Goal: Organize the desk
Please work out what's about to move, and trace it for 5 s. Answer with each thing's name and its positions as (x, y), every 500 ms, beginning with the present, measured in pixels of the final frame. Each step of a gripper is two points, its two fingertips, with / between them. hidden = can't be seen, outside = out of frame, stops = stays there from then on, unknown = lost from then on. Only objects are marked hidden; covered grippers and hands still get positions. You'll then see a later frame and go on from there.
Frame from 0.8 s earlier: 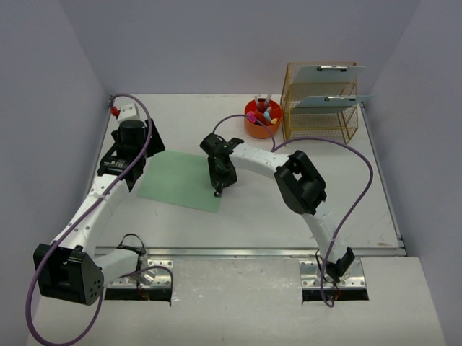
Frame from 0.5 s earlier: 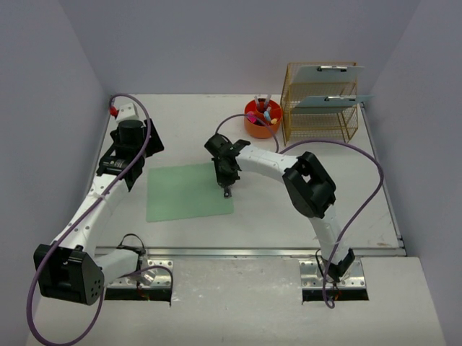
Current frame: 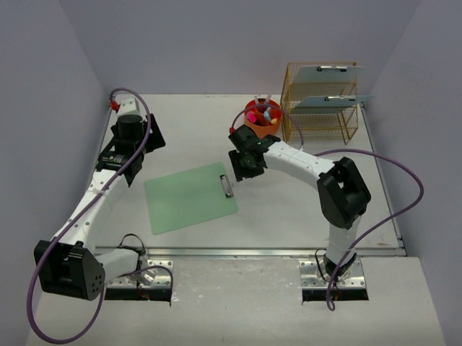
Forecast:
green clipboard: (190, 197) (189, 197) (187, 198) (186, 198) (186, 198) (186, 198) (194, 201) (206, 196) (214, 180) (229, 169) (248, 160)
robot's right gripper: (240, 180)/(249, 177) (232, 190)/(248, 187) (222, 190)/(238, 187) (221, 190)/(236, 187) (219, 189)/(234, 185) (219, 188)/(226, 186) (222, 188)/(225, 186) (239, 177)/(242, 175) (248, 155)/(251, 152) (262, 143)/(265, 139) (274, 136)/(277, 132)

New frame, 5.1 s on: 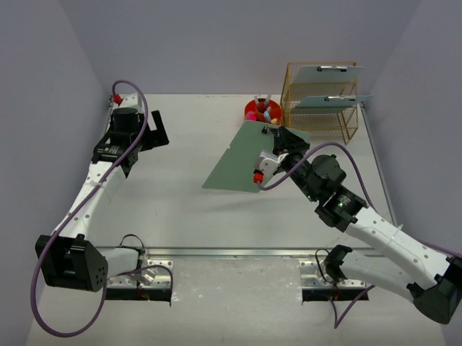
green clipboard: (253, 158) (275, 132) (300, 112) (322, 100) (337, 101) (337, 103) (333, 107) (330, 104) (325, 103) (328, 104) (328, 109)
robot's right gripper: (276, 133)/(279, 129) (290, 110)/(292, 106) (318, 89)/(320, 85) (341, 77)/(343, 74) (354, 79)/(356, 75) (352, 81)/(354, 78) (343, 88)/(345, 82) (333, 89)/(338, 70) (325, 88)/(329, 66) (315, 88)/(318, 62) (319, 105)/(326, 77)

